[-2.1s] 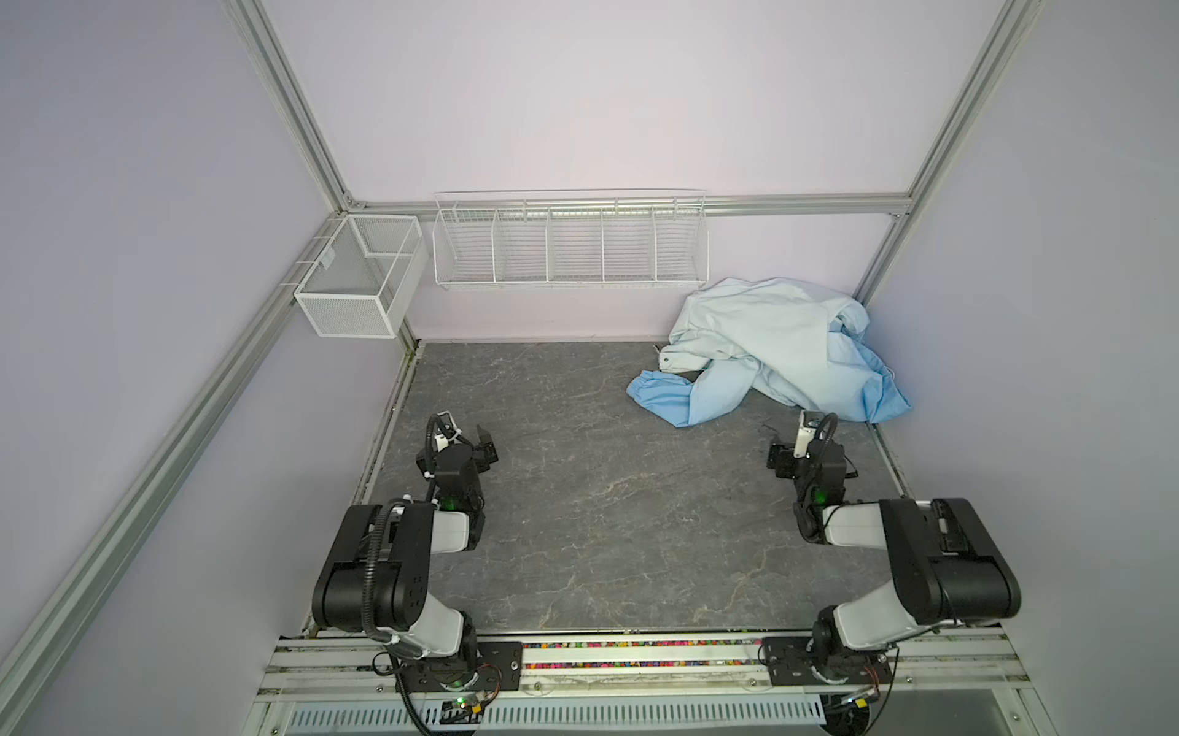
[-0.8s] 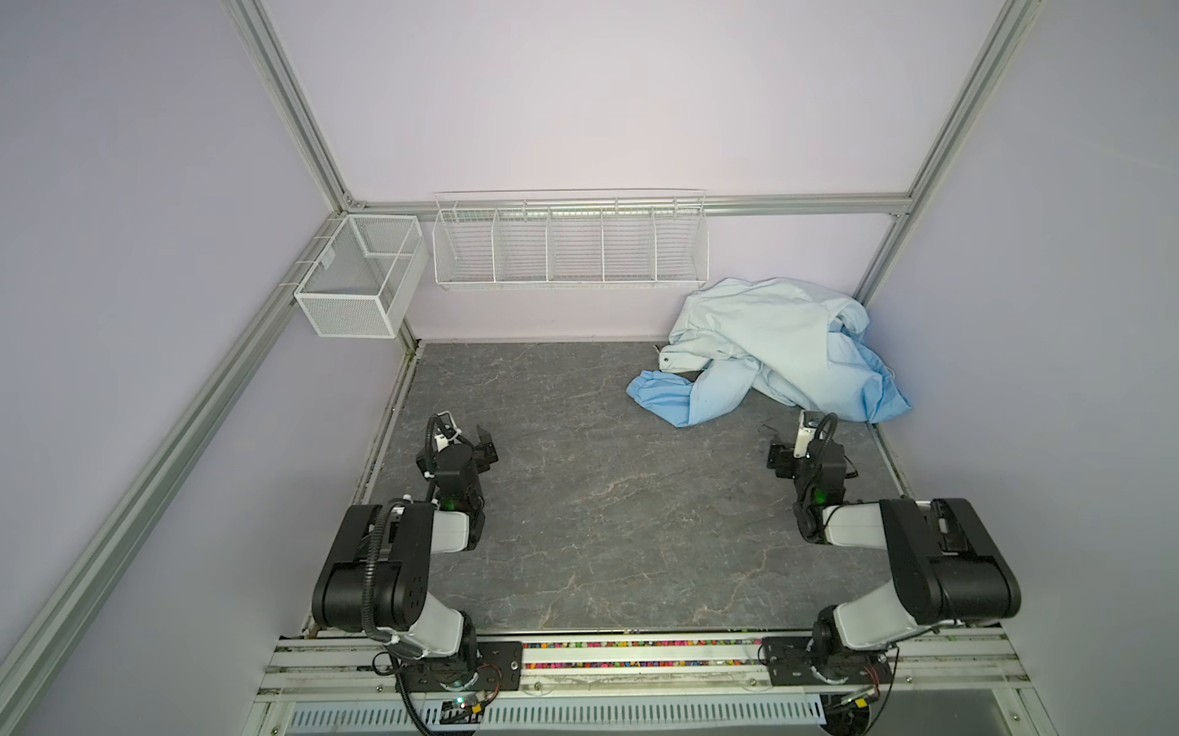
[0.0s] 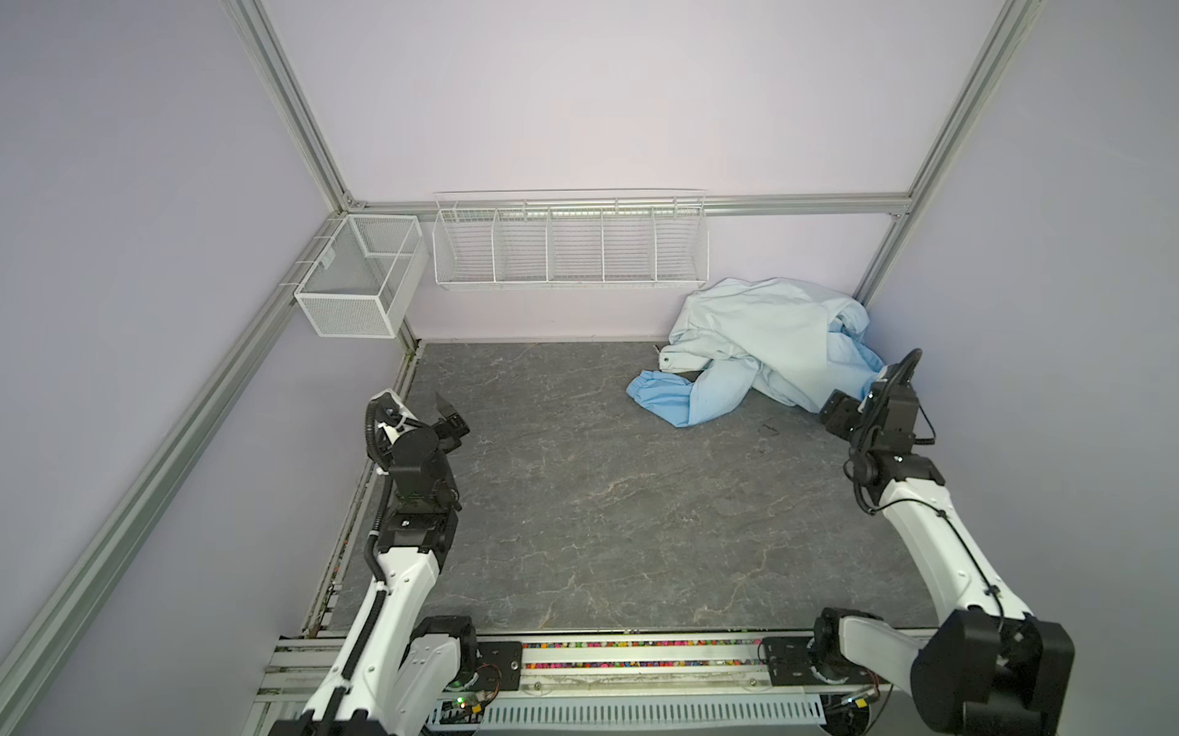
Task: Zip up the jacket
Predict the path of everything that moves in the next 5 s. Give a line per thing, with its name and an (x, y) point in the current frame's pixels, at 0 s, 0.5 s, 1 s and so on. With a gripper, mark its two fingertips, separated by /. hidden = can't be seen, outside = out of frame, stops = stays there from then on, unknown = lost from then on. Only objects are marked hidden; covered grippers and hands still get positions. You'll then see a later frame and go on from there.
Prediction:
blue and white jacket: (774, 355) (774, 355) (774, 355) (774, 355) (774, 355) (774, 355) (768, 355) (739, 379) (712, 399) (688, 419) (679, 429)
robot's left gripper: (388, 424)/(437, 397) (378, 428)/(423, 392) (400, 404)/(437, 364) (441, 407)/(475, 372) (478, 443)/(506, 410) (493, 468)/(521, 431) (500, 451)/(525, 418) (507, 438)/(531, 407) (507, 439)/(532, 409) (538, 454)/(566, 428) (541, 472)/(567, 444)
robot's right gripper: (832, 398)/(874, 417) (835, 409)/(875, 441) (807, 394)/(839, 426) (743, 393)/(777, 419) (693, 387)/(723, 407) (687, 405)/(707, 419) (666, 422)/(667, 423) (604, 452)/(606, 452) (633, 448)/(634, 448) (675, 439)/(706, 446) (694, 402)/(732, 413)

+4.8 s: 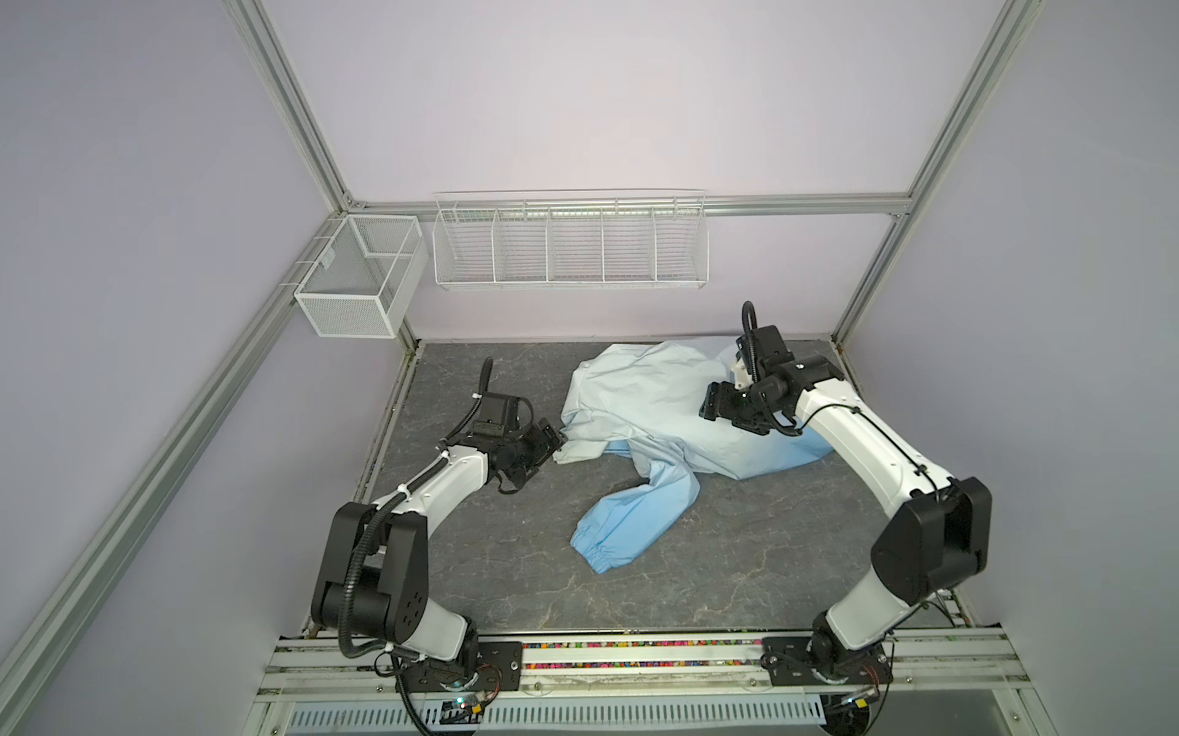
blue and white jacket: (682, 427) (675, 433) (674, 425) (655, 410) (631, 391) (561, 398) (522, 411) (521, 412) (549, 408) (612, 396) (676, 385)
robot's left gripper: (539, 468)/(566, 439) (549, 464)/(569, 441) (564, 406)/(564, 406) (520, 326)/(521, 325) (483, 275)/(483, 274) (445, 164)/(446, 163) (455, 185)/(456, 184) (454, 190)/(455, 189) (457, 211)/(457, 211) (528, 256)/(529, 256) (547, 260)/(548, 260)
robot's right gripper: (701, 413)/(735, 423) (689, 406)/(723, 415) (702, 375)/(704, 376) (745, 307)/(746, 308) (784, 273)/(785, 274) (741, 264)/(760, 288) (586, 374)/(613, 370) (500, 406)/(537, 393) (569, 377)/(571, 377) (732, 299)/(734, 299) (765, 272)/(766, 272)

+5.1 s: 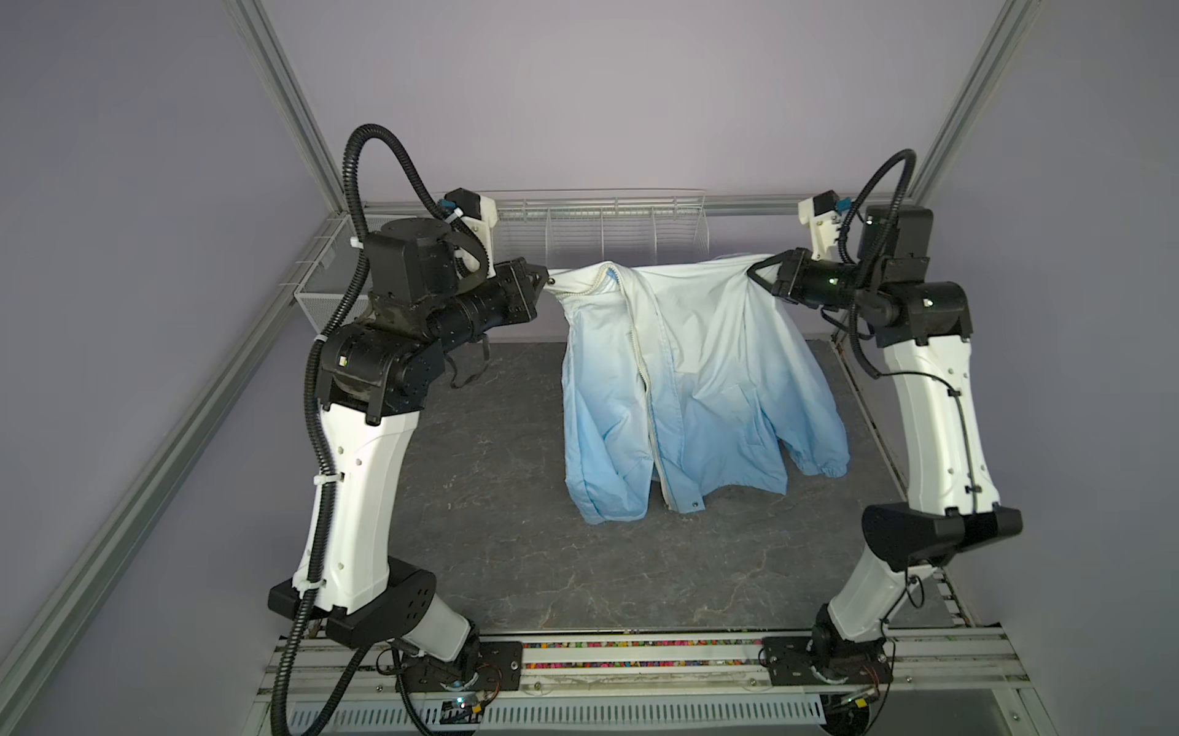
blue and white jacket: (689, 383) (671, 438) (666, 436) (661, 438) (661, 438) (658, 436) (643, 421) (616, 405) (605, 387) (617, 409) (627, 425)
robot's left gripper: (545, 273)/(546, 273) (511, 345)/(512, 344) (486, 370)/(487, 369) (485, 365)/(485, 365) (485, 366)/(486, 366) (483, 366)/(484, 366) (474, 364)/(474, 363) (441, 340)/(442, 340) (379, 299)/(379, 299) (427, 349)/(428, 348) (488, 370)/(488, 370)
robot's right gripper: (748, 271)/(749, 271) (668, 340)/(693, 351) (750, 388)/(783, 404) (756, 494)/(792, 518) (752, 512)/(782, 534) (753, 516)/(764, 524) (764, 422)/(766, 423) (795, 344)/(796, 345) (841, 263)/(842, 265) (811, 308)/(812, 309) (792, 355)/(793, 356)

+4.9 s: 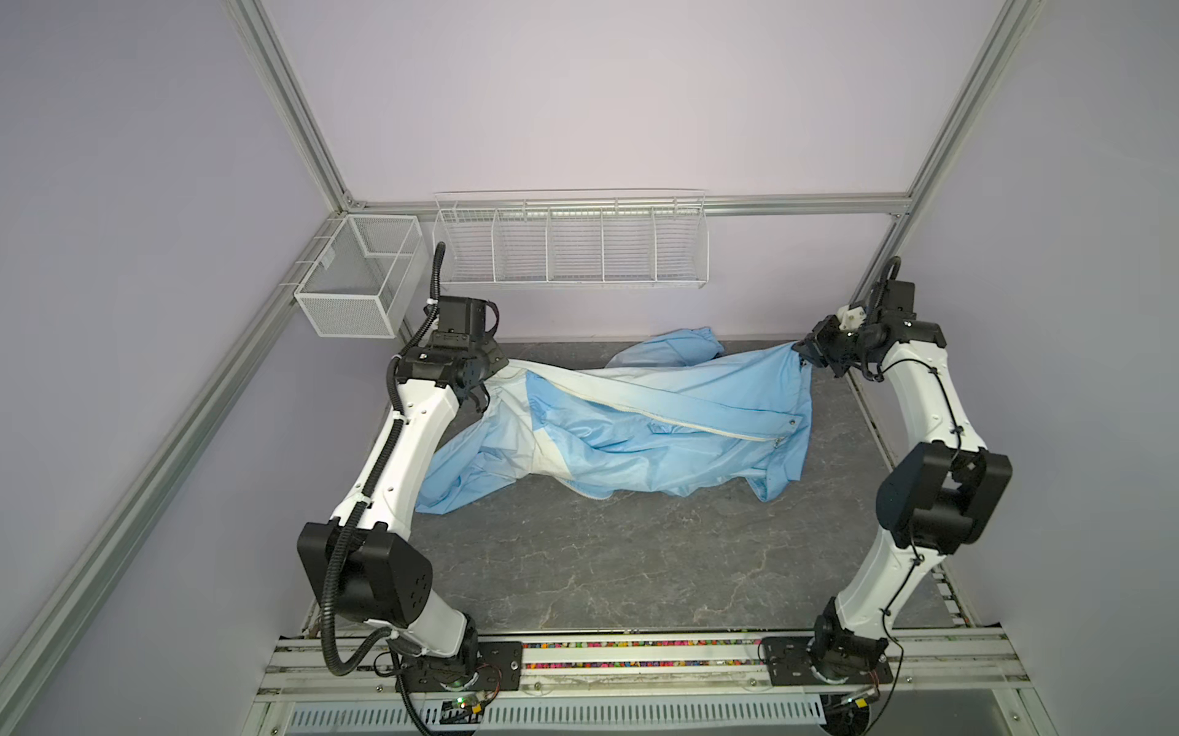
robot's left gripper: (482, 361)/(483, 360) (495, 399)/(496, 398) (496, 400)/(497, 400) (513, 422)/(515, 421) (497, 403)/(521, 386) (488, 451)/(518, 430) (515, 449)/(530, 437) (530, 384)/(530, 384) (505, 384)/(526, 369) (526, 477)/(548, 455) (547, 460)/(564, 443)
robot's right gripper: (794, 347)/(795, 348) (794, 367)/(795, 369) (827, 365)/(828, 366) (806, 405)/(808, 407) (790, 368)/(812, 393) (803, 411)/(832, 440) (782, 439)/(806, 461) (777, 408)/(781, 411) (773, 373)/(795, 394) (780, 435)/(813, 457) (753, 480)/(786, 498)

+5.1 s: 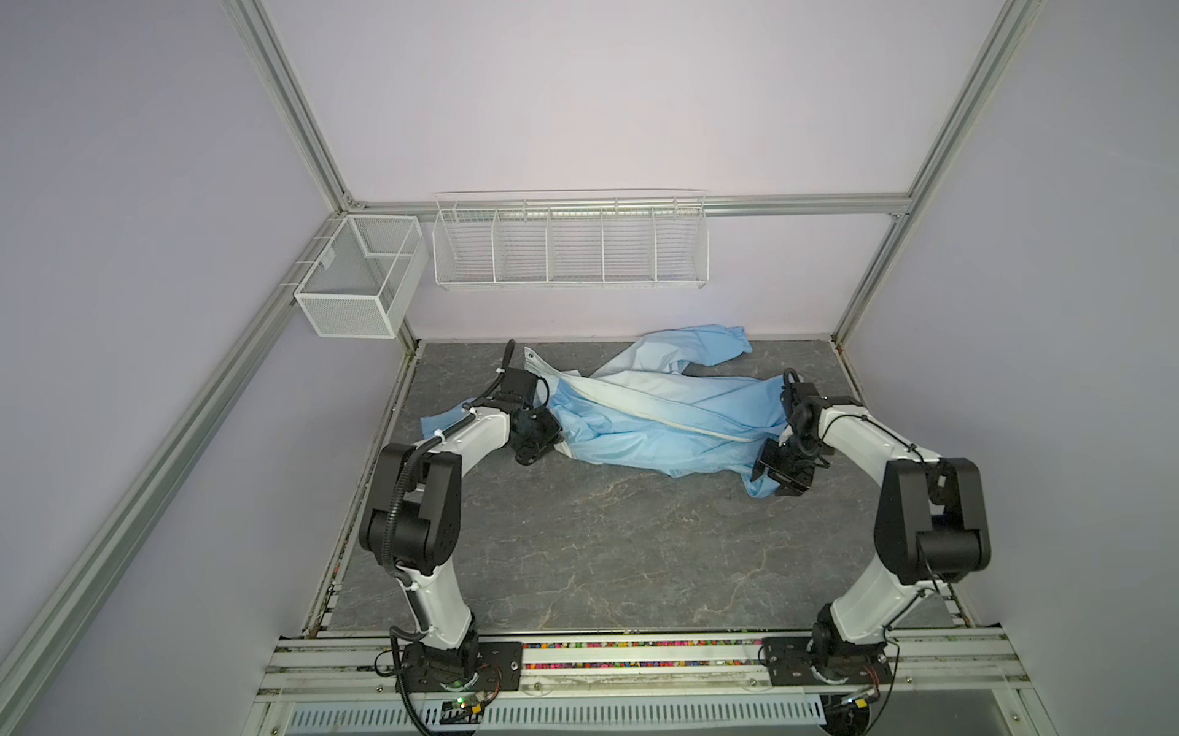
blue and white jacket: (636, 412) (621, 394) (606, 401) (614, 409) (615, 410) (615, 410) (615, 407) (613, 407) (617, 414) (622, 416) (626, 418)
robot's left gripper: (554, 447)/(562, 439) (535, 381)/(535, 381) (510, 330)/(510, 329) (498, 377)/(521, 362) (513, 473)/(537, 452) (536, 487)/(558, 465) (554, 449)/(555, 448) (520, 409)/(520, 408) (521, 454)/(543, 437) (551, 489)/(571, 467) (568, 468)/(579, 456)
robot's right gripper: (752, 480)/(776, 493) (757, 436)/(759, 436) (791, 404)/(792, 405) (781, 387)/(807, 410) (761, 449)/(793, 467) (717, 472)/(744, 486) (720, 462)/(723, 463) (734, 442)/(735, 443) (738, 439)/(740, 439) (738, 446)/(739, 447) (736, 449)/(737, 450)

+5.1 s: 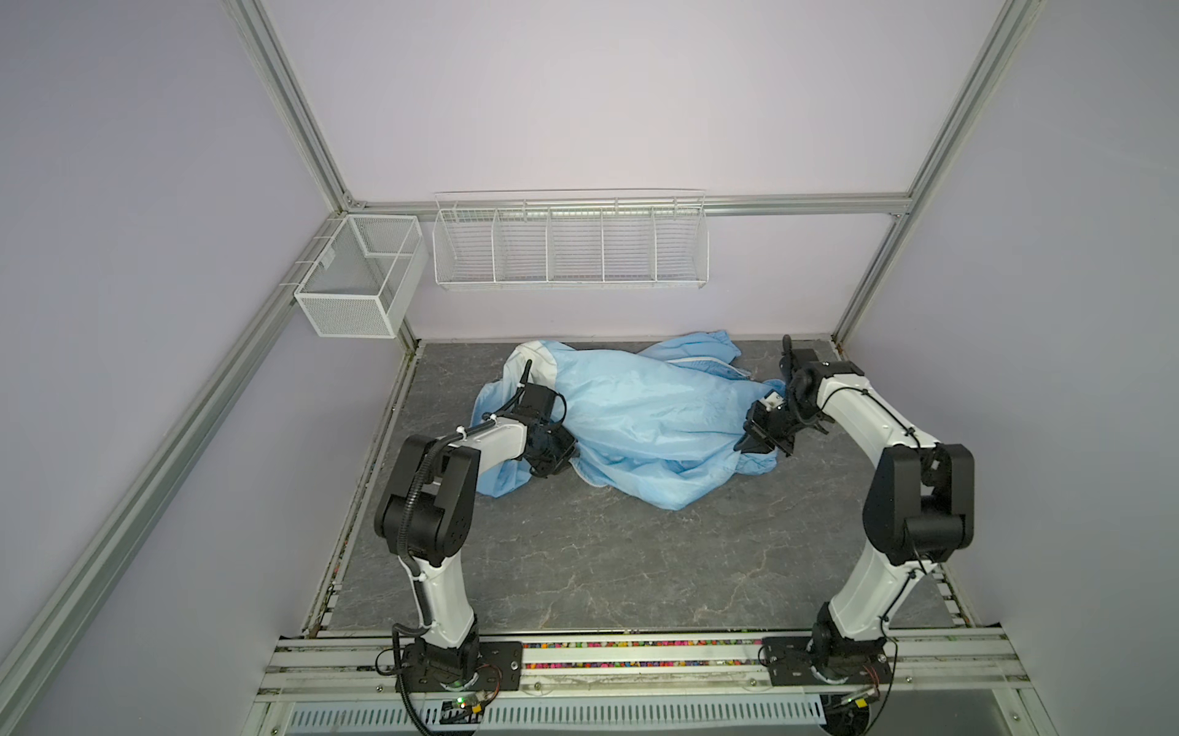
blue and white jacket: (626, 418) (618, 417) (591, 425) (584, 441) (583, 444) (581, 445) (580, 446) (580, 447) (579, 449) (582, 448) (588, 443)
robot's left gripper: (572, 464)/(578, 457) (563, 441)/(564, 441) (525, 363)/(525, 363) (553, 363)/(553, 362) (542, 374)/(542, 374) (539, 375)/(540, 375) (538, 383)/(539, 383) (538, 388)/(539, 387) (527, 386)/(527, 386) (510, 442)/(511, 442) (557, 396)/(558, 395)
robot's right gripper: (735, 449)/(737, 451) (738, 448)/(739, 449) (746, 423)/(748, 425) (723, 385)/(747, 406) (706, 459)/(726, 472) (688, 463)/(700, 472) (685, 462)/(697, 470) (686, 465)/(692, 470) (707, 448)/(709, 449) (734, 453)/(735, 454) (698, 374)/(700, 382)

